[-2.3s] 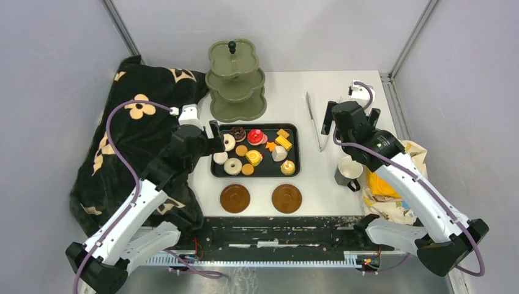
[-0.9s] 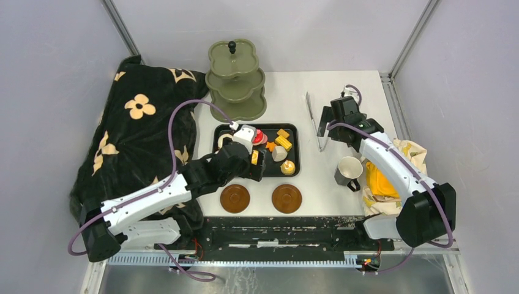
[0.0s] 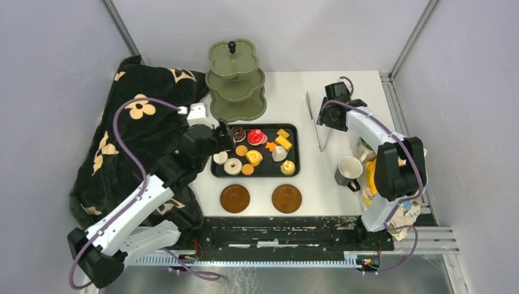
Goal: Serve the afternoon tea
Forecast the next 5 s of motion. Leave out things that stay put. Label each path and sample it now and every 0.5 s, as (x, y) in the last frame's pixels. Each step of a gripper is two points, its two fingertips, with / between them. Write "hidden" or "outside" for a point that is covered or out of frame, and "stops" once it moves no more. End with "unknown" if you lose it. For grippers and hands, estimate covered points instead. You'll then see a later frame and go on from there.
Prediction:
metal tongs: (322, 122) (319, 119) (317, 118) (317, 118) (317, 118) (317, 117) (316, 116) (314, 115) (313, 118) (313, 143) (316, 165)
robot's left gripper: (209, 137)/(233, 133) (202, 147)/(225, 140) (205, 147)/(227, 140) (210, 146)/(232, 140) (216, 148)/(237, 142) (216, 147)/(238, 142) (215, 147)/(237, 142) (215, 147)/(237, 142) (216, 149)/(238, 144) (205, 143)/(227, 137) (209, 134)/(233, 131)
robot's right gripper: (323, 124)/(338, 128) (325, 130)/(331, 131) (321, 118)/(334, 119) (314, 121)/(333, 124) (307, 126)/(326, 127) (308, 121)/(326, 124) (306, 120)/(325, 123) (305, 120)/(323, 123) (311, 124)/(311, 124) (311, 140)/(311, 140) (322, 175)/(323, 175)

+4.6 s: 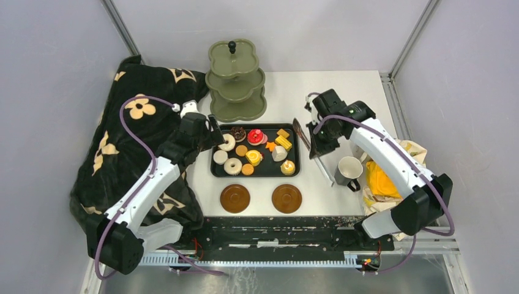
metal tongs: (313, 152) (317, 169) (305, 167) (298, 164) (296, 163) (296, 159) (295, 153) (296, 146) (297, 143) stops
white cake piece: (279, 153) (279, 153) (279, 153) (279, 153) (279, 153) (277, 147) (274, 137) (273, 127) (275, 121) (275, 119) (279, 113)
robot's left gripper: (199, 142)/(221, 135) (220, 134)/(244, 134) (215, 139)/(238, 137) (213, 137)/(236, 135) (214, 139)/(237, 137) (217, 140)/(240, 139) (215, 139)/(238, 137) (193, 139)/(215, 132) (218, 141)/(242, 143) (224, 161)/(247, 163) (227, 166)/(247, 166)
robot's right gripper: (313, 155)/(313, 155) (320, 178)/(321, 177) (302, 174)/(309, 171) (296, 169)/(305, 165) (294, 167)/(303, 163) (298, 167)/(300, 166) (296, 162)/(297, 162) (294, 148)/(296, 147) stops

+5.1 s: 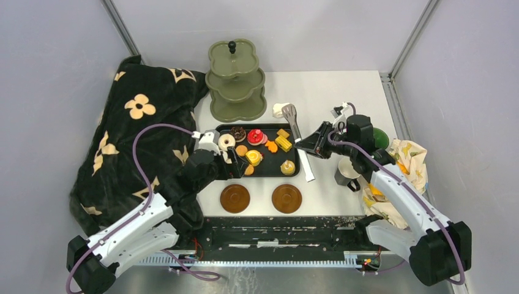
metal tongs: (299, 142) (306, 145) (311, 108) (291, 92) (272, 76) (262, 68) (260, 68) (259, 69) (258, 71) (257, 74) (257, 75)
white cake piece: (281, 110) (290, 110) (297, 71) (275, 60) (254, 49) (242, 44) (242, 42) (242, 42) (241, 42) (240, 45) (240, 47)
robot's left gripper: (228, 164)/(248, 163) (231, 168)/(250, 166) (234, 165)/(252, 163) (226, 145)/(241, 140) (219, 137)/(237, 132) (218, 140)/(237, 135) (218, 141)/(237, 136) (219, 141)/(238, 136) (218, 141)/(237, 136) (218, 143)/(237, 138) (219, 147)/(238, 142)
robot's right gripper: (296, 146)/(297, 147) (303, 151)/(305, 151) (308, 114)/(311, 114) (288, 74)/(290, 74) (262, 72)/(265, 72) (261, 76)/(263, 76) (257, 72)/(259, 72) (255, 76)/(260, 76) (255, 79)/(260, 79) (253, 84)/(259, 83) (253, 84)/(261, 83)

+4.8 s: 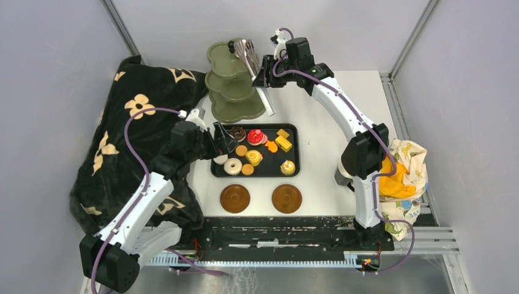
metal tongs: (255, 76) (260, 75) (265, 71) (268, 62) (267, 61) (270, 61) (272, 61) (283, 78) (312, 118) (309, 146) (307, 150)
robot's left gripper: (219, 147)/(238, 142) (220, 147)/(239, 142) (221, 147)/(239, 142) (220, 147)/(238, 142) (219, 147)/(238, 142) (220, 148)/(238, 143) (220, 148)/(239, 143) (219, 148)/(237, 144) (208, 153)/(228, 147) stops
robot's right gripper: (253, 85)/(260, 84) (257, 82)/(265, 80) (266, 77)/(267, 76) (266, 65)/(269, 65) (264, 65)/(266, 65) (268, 62)/(271, 63) (269, 67)/(271, 67) (278, 72)/(281, 72) (310, 129)/(312, 129) (305, 158)/(310, 157) (306, 153)/(313, 150)

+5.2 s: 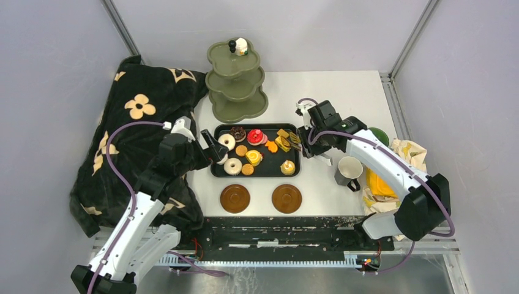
yellow cake slice: (283, 143) (283, 143) (281, 140) (278, 135) (274, 132) (271, 132) (274, 134) (275, 135) stops
robot's left gripper: (208, 155)/(227, 148) (207, 156)/(227, 149) (208, 157)/(228, 149) (212, 150)/(232, 141) (201, 93)/(220, 80) (197, 65)/(213, 52) (216, 39)/(236, 36) (229, 40)/(248, 41) (228, 44)/(240, 44) (234, 44)/(242, 44) (238, 47)/(246, 45)
robot's right gripper: (304, 154)/(312, 151) (301, 156)/(309, 152) (304, 158)/(308, 156) (302, 156)/(305, 155) (299, 158)/(303, 157) (297, 154)/(301, 153) stops

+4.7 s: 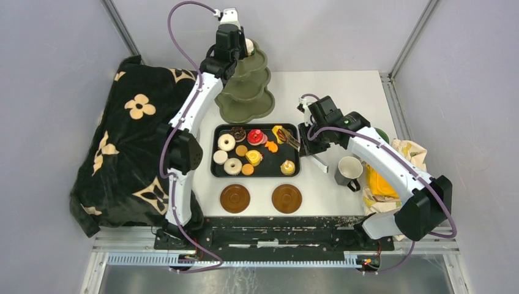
metal tongs: (302, 150) (302, 150) (302, 147) (301, 129) (283, 106) (258, 84) (248, 76) (248, 79) (249, 81) stops
yellow cake slice: (278, 133) (278, 133) (279, 128) (275, 104) (256, 80) (230, 57) (227, 48) (228, 52) (230, 54) (231, 55) (231, 58)
robot's left gripper: (237, 46)/(245, 45) (242, 49)/(250, 46) (242, 50)/(249, 46) (241, 46)/(262, 38) (206, 55)/(230, 47) (165, 92)/(189, 81) (161, 94)/(185, 82) (162, 96)/(185, 85) stops
robot's right gripper: (301, 154)/(305, 153) (301, 154)/(304, 153) (301, 151)/(304, 150) (300, 137)/(304, 137) (288, 109)/(292, 108) (258, 88)/(262, 87) (248, 78)/(252, 77) (246, 83)/(250, 82) (249, 86)/(253, 85) stops

